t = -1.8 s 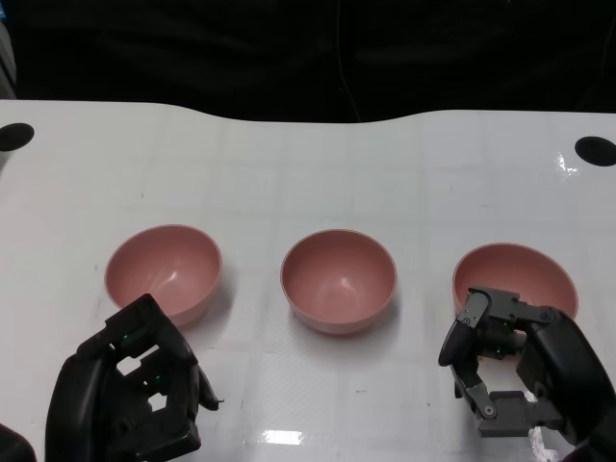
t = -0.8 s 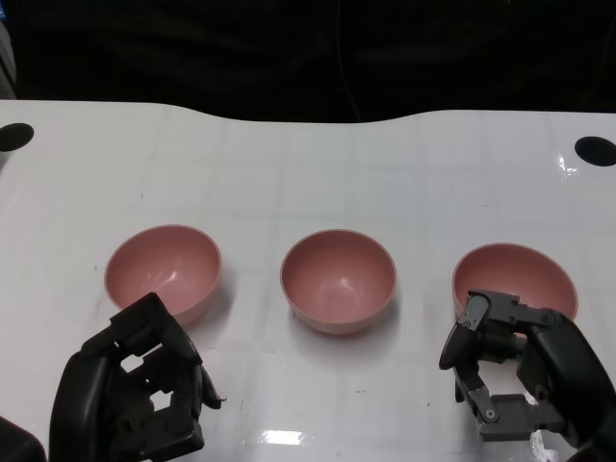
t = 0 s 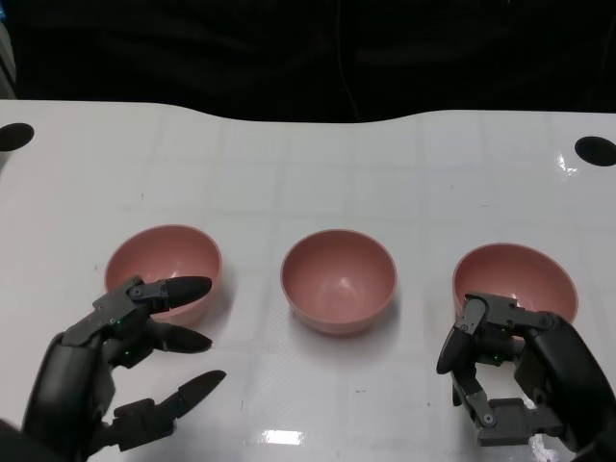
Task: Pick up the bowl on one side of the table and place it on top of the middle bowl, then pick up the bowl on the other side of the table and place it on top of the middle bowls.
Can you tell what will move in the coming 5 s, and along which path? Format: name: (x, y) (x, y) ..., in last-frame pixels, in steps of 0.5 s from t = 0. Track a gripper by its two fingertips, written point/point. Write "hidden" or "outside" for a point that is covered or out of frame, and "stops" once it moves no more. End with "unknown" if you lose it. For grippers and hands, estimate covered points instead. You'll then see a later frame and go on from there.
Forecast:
pink bowl: (164, 275) (164, 275) (164, 275) (166, 272) (171, 263) (195, 228) (263, 209) (324, 237) (337, 273) stops
left gripper: (224, 373)/(211, 283) (209, 362)/(202, 282) (194, 351)/(192, 280) (189, 339)/(191, 279) (199, 324)/(202, 279) (221, 293)/(225, 257) (270, 280)/(283, 243) (312, 304)/(335, 272) (320, 330)/(349, 296) (322, 340)/(370, 250) (316, 371)/(355, 257)

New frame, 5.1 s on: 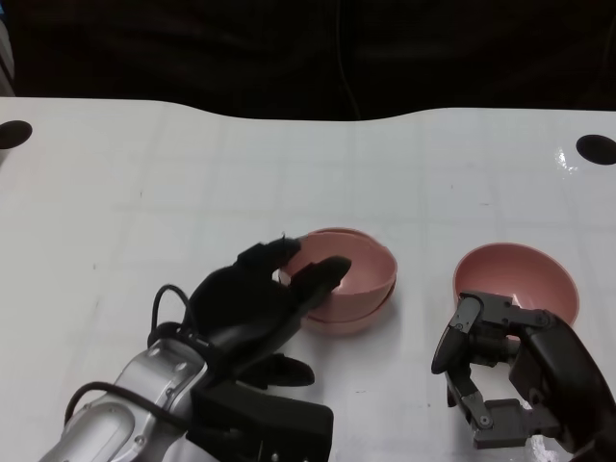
pink bowl: (515, 297) (515, 297) (515, 297) (515, 297) (515, 297) (515, 297) (515, 297) (508, 294) (497, 268) (458, 230) (387, 226)
left gripper: (314, 378)/(350, 262) (308, 385)/(334, 274) (294, 356)/(309, 226) (233, 324)/(260, 268) (164, 354)/(211, 350) (167, 375)/(203, 390) (171, 378)/(207, 394) (175, 379)/(211, 396) (179, 379)/(213, 396) stops
right gripper: (449, 365)/(433, 373) (449, 365)/(432, 373) (450, 362)/(433, 370) (449, 349)/(429, 346) (456, 341)/(428, 299) (476, 351)/(461, 239) (498, 373)/(475, 256) (491, 362)/(469, 295) (479, 334)/(464, 302) (442, 300)/(437, 277) (383, 298)/(375, 275)

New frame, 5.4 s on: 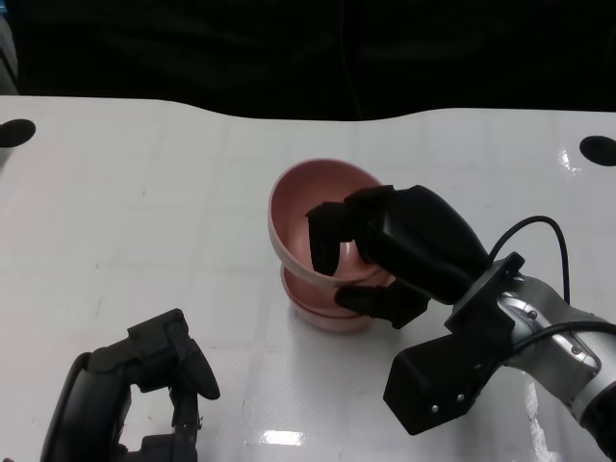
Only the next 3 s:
pink bowl: (331, 222) (331, 248) (331, 264) stops
right gripper: (335, 296)/(325, 274) (342, 308)/(311, 277) (344, 317)/(296, 263) (343, 318)/(291, 230) (362, 320)/(315, 236) (399, 341)/(359, 288) (437, 361)/(403, 339)

